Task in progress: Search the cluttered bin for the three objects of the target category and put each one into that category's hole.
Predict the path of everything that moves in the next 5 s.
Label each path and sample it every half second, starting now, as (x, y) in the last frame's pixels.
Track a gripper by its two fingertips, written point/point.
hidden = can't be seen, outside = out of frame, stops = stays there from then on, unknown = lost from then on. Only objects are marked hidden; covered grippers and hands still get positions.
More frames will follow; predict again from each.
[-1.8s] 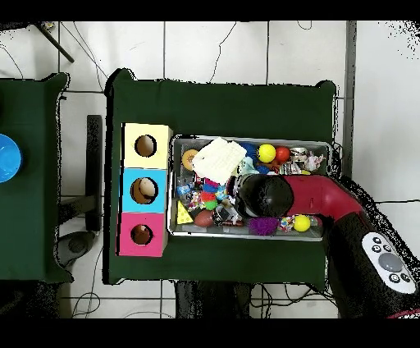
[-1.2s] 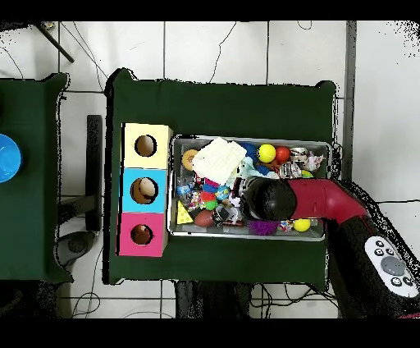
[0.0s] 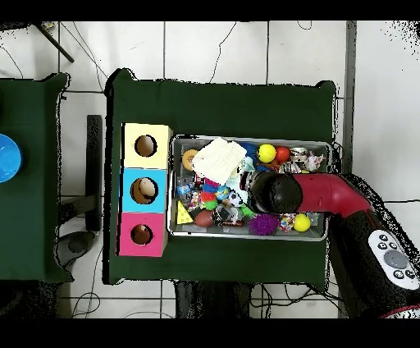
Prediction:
gripper: (249, 179)/(261, 181) (247, 181)/(259, 184) (254, 181)/(266, 184) (260, 183)/(272, 186) (264, 187)/(276, 191) (262, 191)/(274, 194) (263, 193)/(275, 196) (273, 195)/(284, 199) (282, 199)/(283, 199) (280, 197)/(280, 197) (274, 194)/(274, 194)

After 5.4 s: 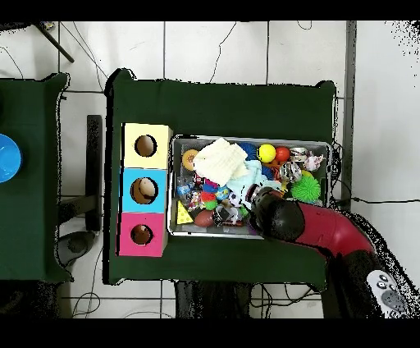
light blue cloth: (247, 183) (240, 183) (232, 184) (227, 185) (222, 186) (220, 187) (221, 188) (225, 189) (227, 193) stops
gripper: (265, 193)/(265, 193) (243, 192)/(243, 192) (228, 196)/(228, 196) (221, 201)/(221, 201) (211, 203)/(211, 203) (203, 205)/(215, 210) (207, 206)/(219, 211) (222, 201)/(233, 208) (241, 202)/(252, 210) (254, 202)/(265, 210) (269, 195)/(280, 202)

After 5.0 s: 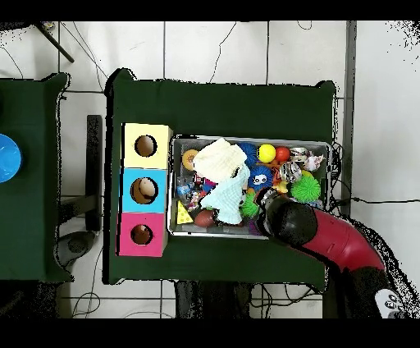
gripper: (267, 196)/(278, 203) (276, 193)/(287, 200) (273, 192)/(284, 198) (270, 188)/(281, 195) (273, 190)/(283, 196) (280, 187)/(290, 193) (276, 185)/(286, 191) (268, 178)/(278, 184) (269, 178)/(279, 184) (276, 181)/(278, 181) (277, 180)/(277, 180)

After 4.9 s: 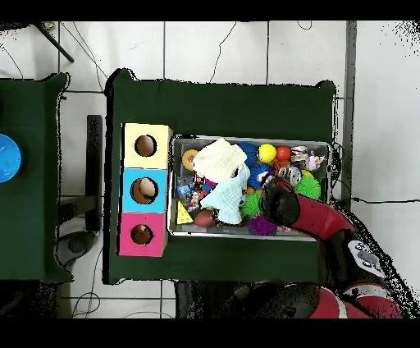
blue spiky ball with a face: (261, 176) (261, 176) (262, 175) (262, 175) (261, 176) (261, 178) (260, 180) (257, 182) (252, 186) (240, 191) (238, 192)
plastic-wrapped patterned ball: (290, 175) (291, 173) (291, 167) (291, 169) (290, 176) (288, 180) (285, 187) stops
gripper: (277, 180)/(277, 180) (278, 179)/(278, 179) (283, 180)/(283, 180) (285, 182)/(285, 182) (282, 184)/(282, 184) (281, 189)/(281, 189) (273, 191)/(273, 191) (264, 190)/(264, 190) (248, 191)/(248, 191) (235, 196)/(235, 196) (232, 196)/(232, 196)

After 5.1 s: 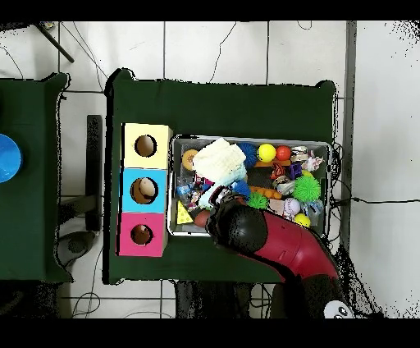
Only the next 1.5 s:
blue spiky ball with a face: (238, 192) (239, 193) (240, 193) (255, 192)
gripper: (232, 196)/(232, 196) (232, 199)/(232, 199) (229, 201)/(232, 203) (226, 198)/(237, 206)

